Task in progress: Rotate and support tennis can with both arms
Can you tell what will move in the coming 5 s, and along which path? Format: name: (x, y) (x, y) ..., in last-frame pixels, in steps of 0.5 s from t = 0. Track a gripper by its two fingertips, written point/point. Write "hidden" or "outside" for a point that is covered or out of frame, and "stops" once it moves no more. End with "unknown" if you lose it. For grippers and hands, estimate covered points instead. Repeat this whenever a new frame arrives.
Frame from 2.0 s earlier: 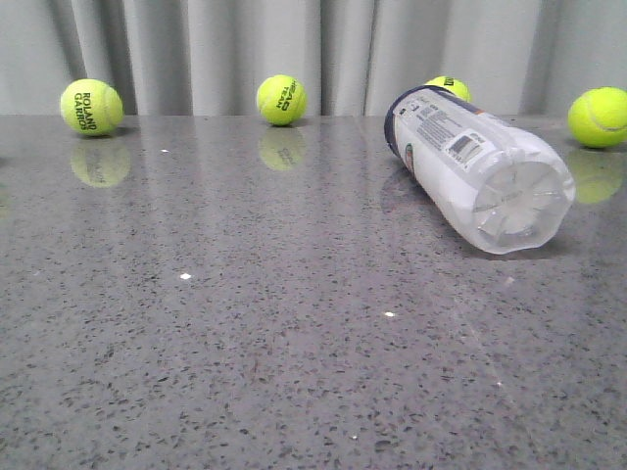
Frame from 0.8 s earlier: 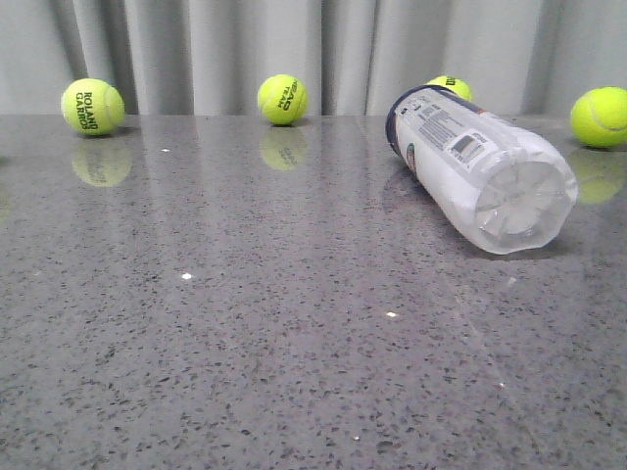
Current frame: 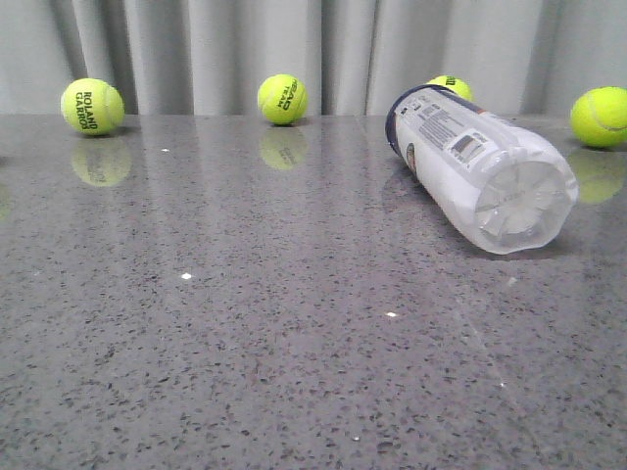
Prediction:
white and blue tennis can: (474, 164) (474, 164) (474, 164) (480, 165) (486, 166) (483, 148) (450, 78) (353, 67) (327, 111) (321, 144) (319, 155)
robot's right gripper: outside outside outside (424, 77)/(498, 96) (404, 138)/(475, 155) (408, 141)/(466, 155) (395, 53)/(436, 56) (302, 61)/(304, 41) (287, 114)/(284, 90) (288, 154)/(281, 129) (288, 167)/(281, 142)

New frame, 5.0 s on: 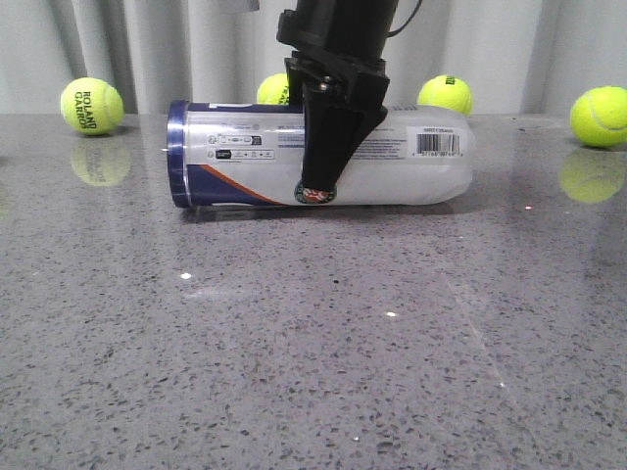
white and blue tennis can: (319, 155) (302, 152) (301, 159) (300, 153) (299, 150) (299, 154) stops
robot's right gripper: (288, 167)/(281, 142) (269, 163)/(265, 139) (265, 166)/(268, 140) (250, 116)/(256, 90) outside outside (566, 29)/(571, 29) outside outside outside outside

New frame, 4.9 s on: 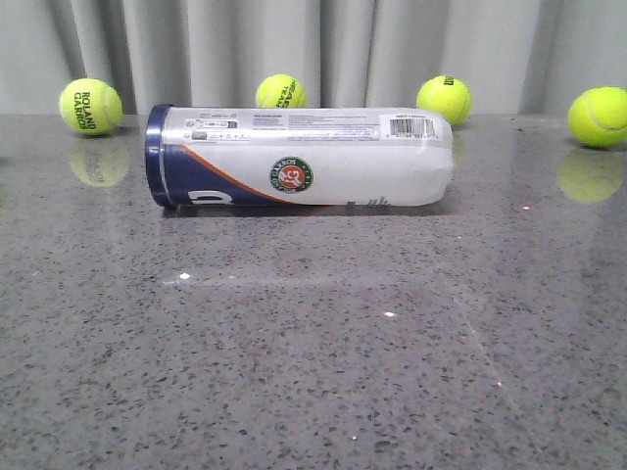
white and blue tennis can: (299, 157) (299, 157) (299, 157) (299, 157) (301, 158) (302, 158) (311, 146) (313, 135) (287, 54) (224, 39) (152, 45)
robot's left gripper: outside outside outside (76, 121)/(111, 75) (157, 153)/(187, 107) (205, 158)/(232, 111) (221, 129)/(230, 110) (231, 104)/(234, 96) outside outside outside

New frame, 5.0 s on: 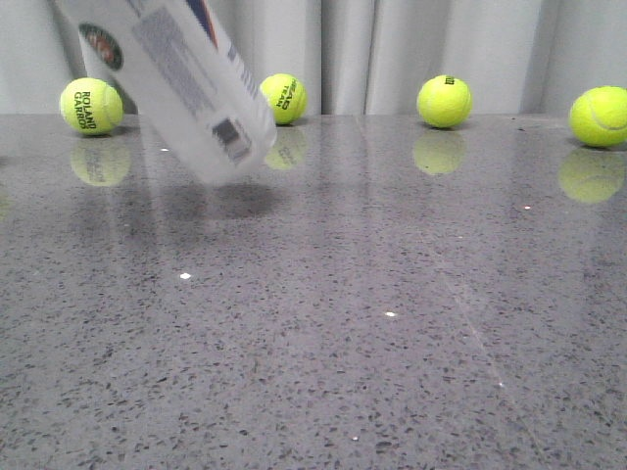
white and blue tennis can: (152, 45) (155, 67) (175, 74) (204, 73) (234, 71) (246, 70) stops

